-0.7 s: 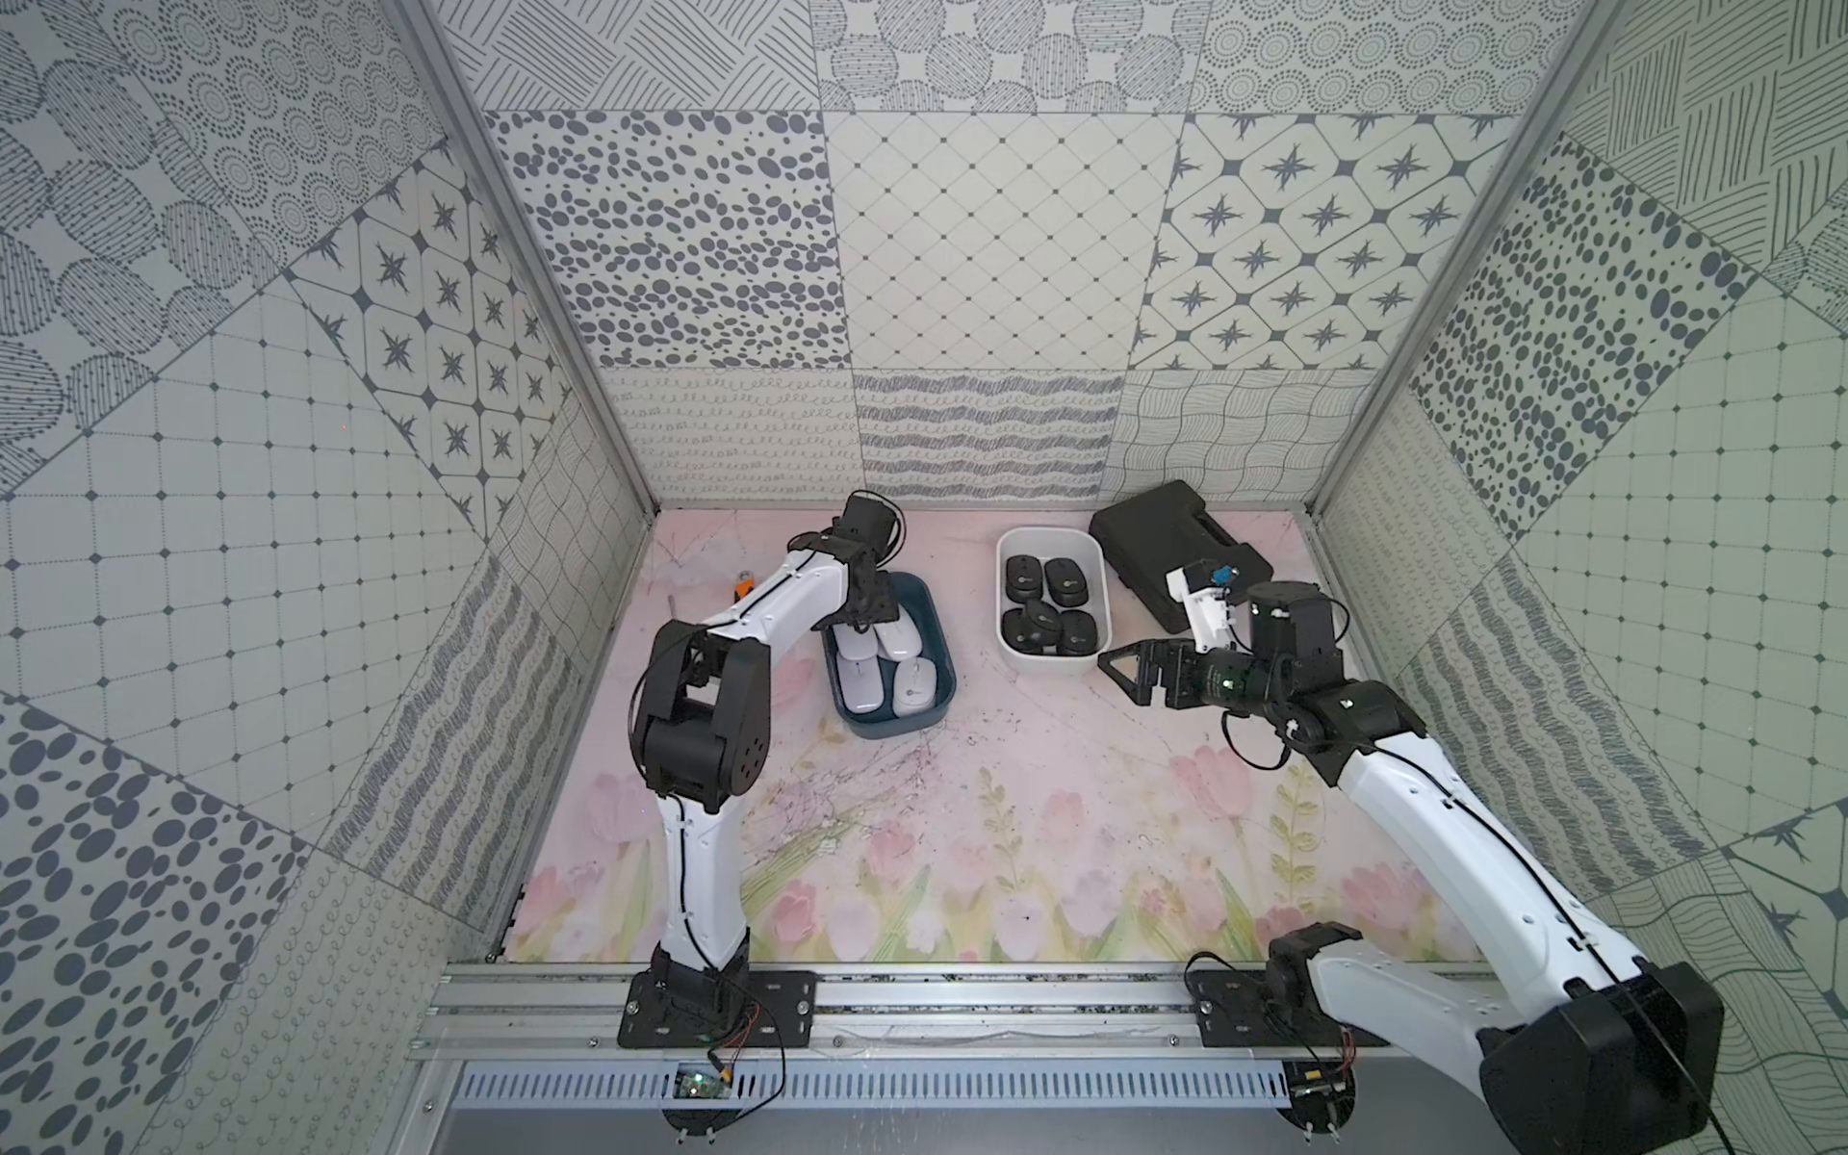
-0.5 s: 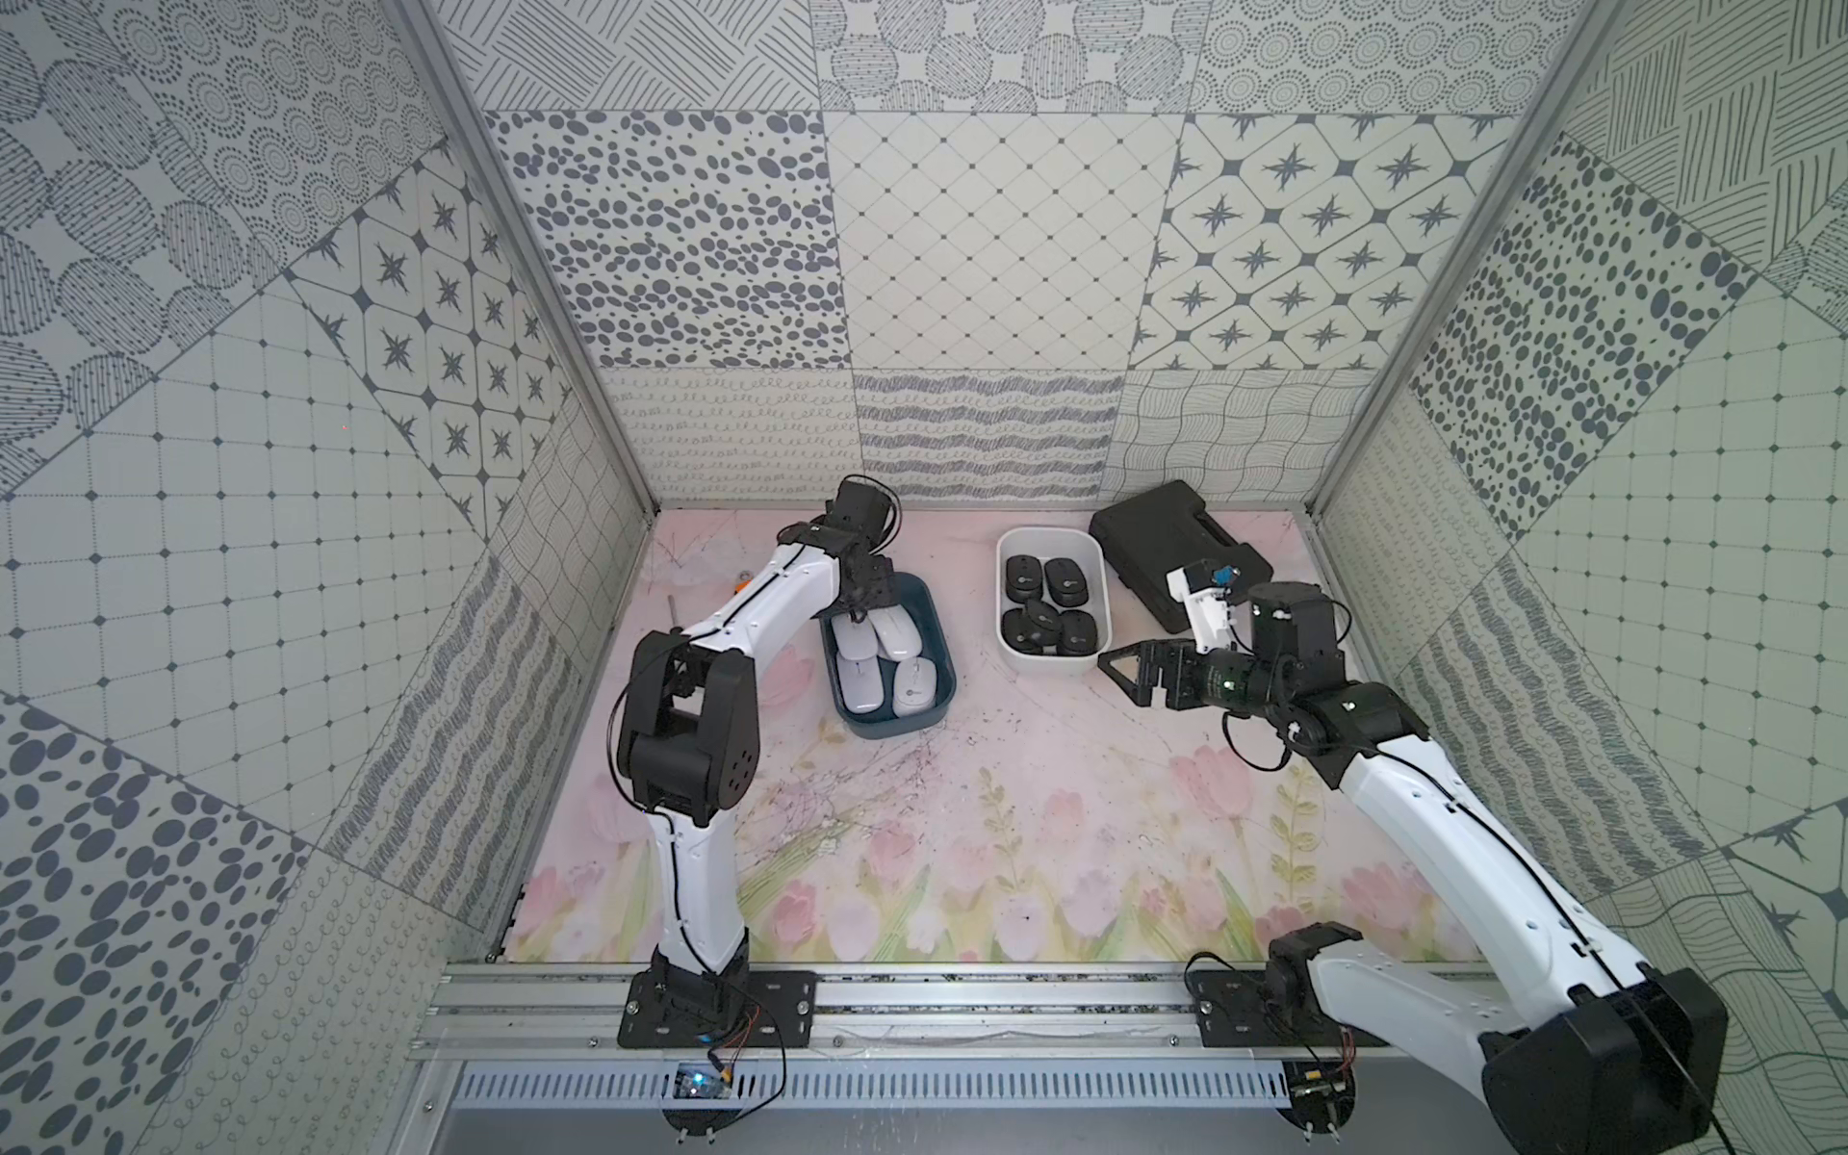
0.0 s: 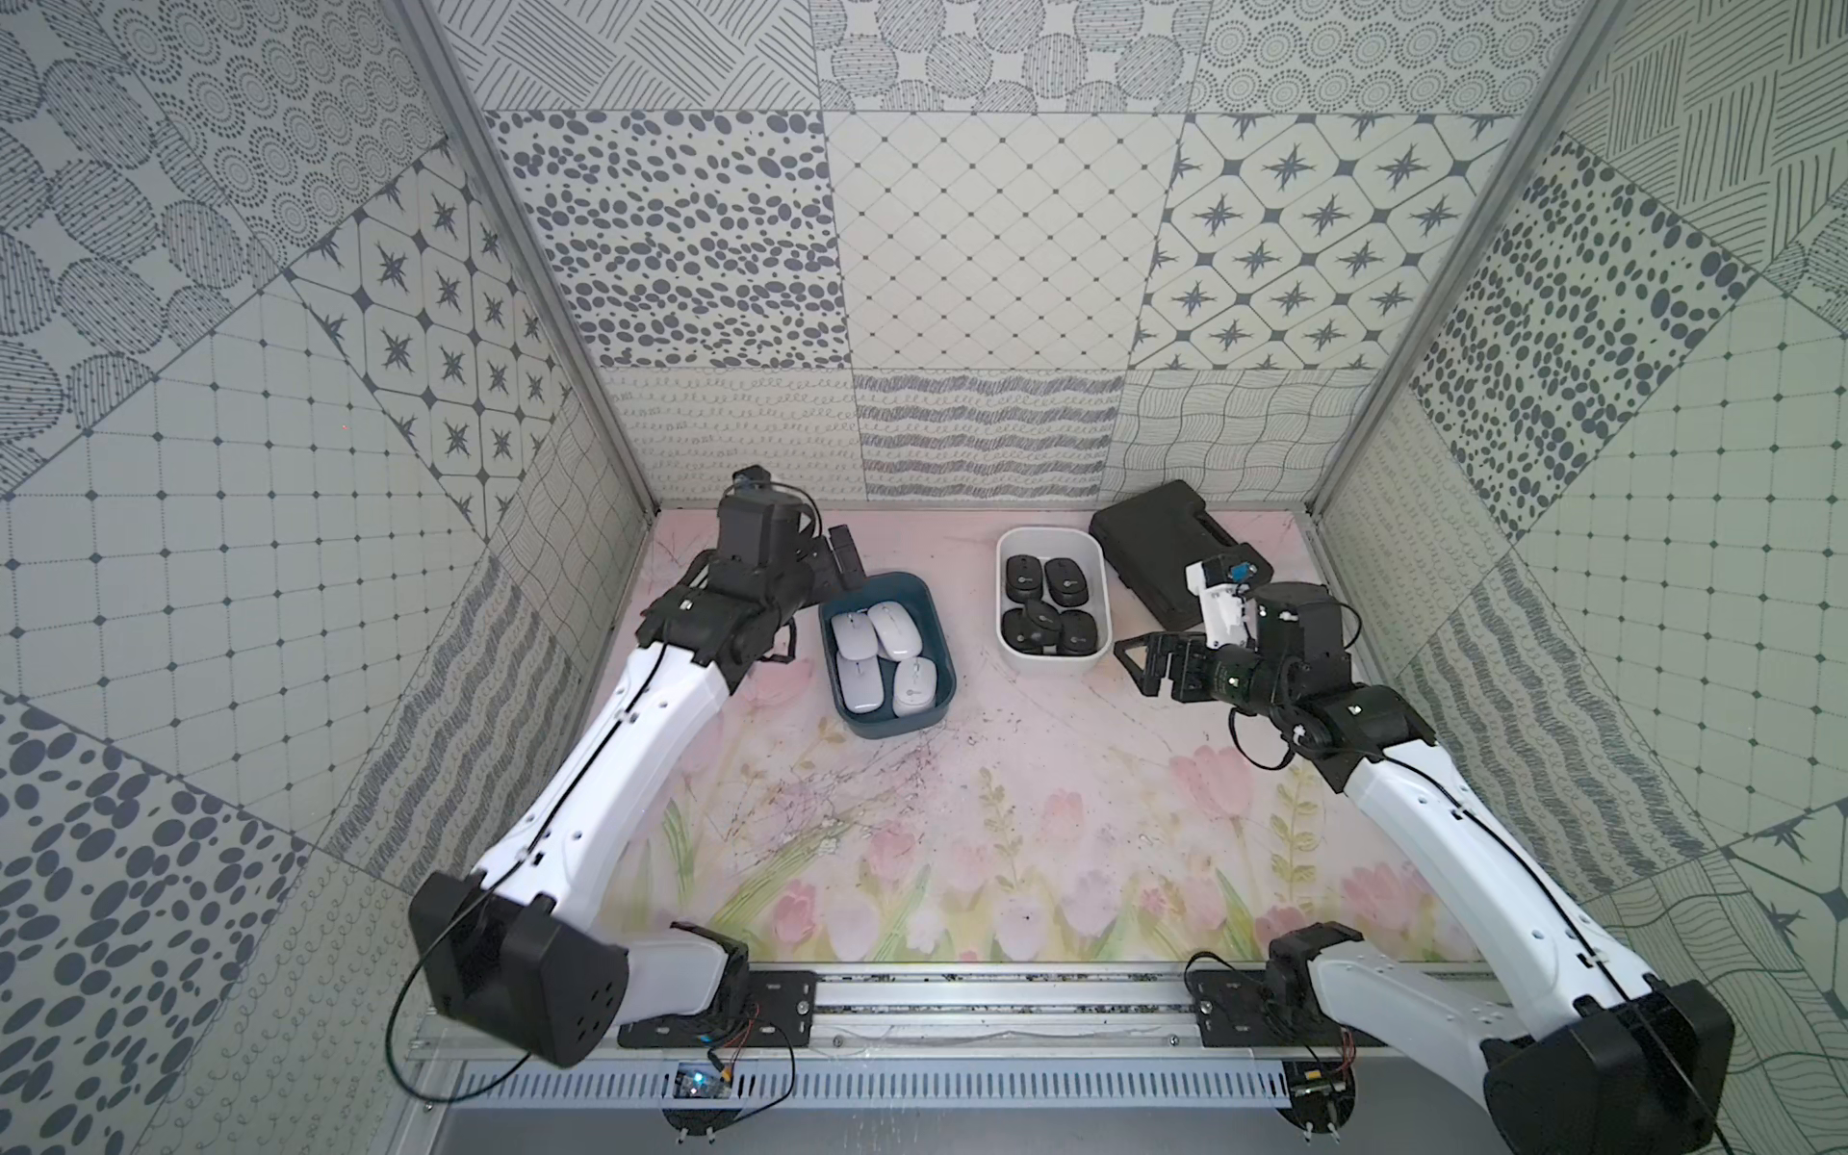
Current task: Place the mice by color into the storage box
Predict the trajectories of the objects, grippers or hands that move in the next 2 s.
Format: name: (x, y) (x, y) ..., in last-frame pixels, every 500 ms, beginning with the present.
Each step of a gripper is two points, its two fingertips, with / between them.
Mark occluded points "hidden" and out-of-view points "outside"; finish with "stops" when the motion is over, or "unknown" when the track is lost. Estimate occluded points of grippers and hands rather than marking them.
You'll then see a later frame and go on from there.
robot's left gripper: (777, 569)/(851, 546) (686, 630)/(762, 597) (682, 708)/(754, 686) (716, 697)/(785, 686) (721, 673)/(788, 663)
robot's right gripper: (1118, 647)/(1178, 646) (1249, 626)/(1323, 651) (1178, 663)/(1248, 667) (1183, 655)/(1253, 660) (1190, 649)/(1260, 657)

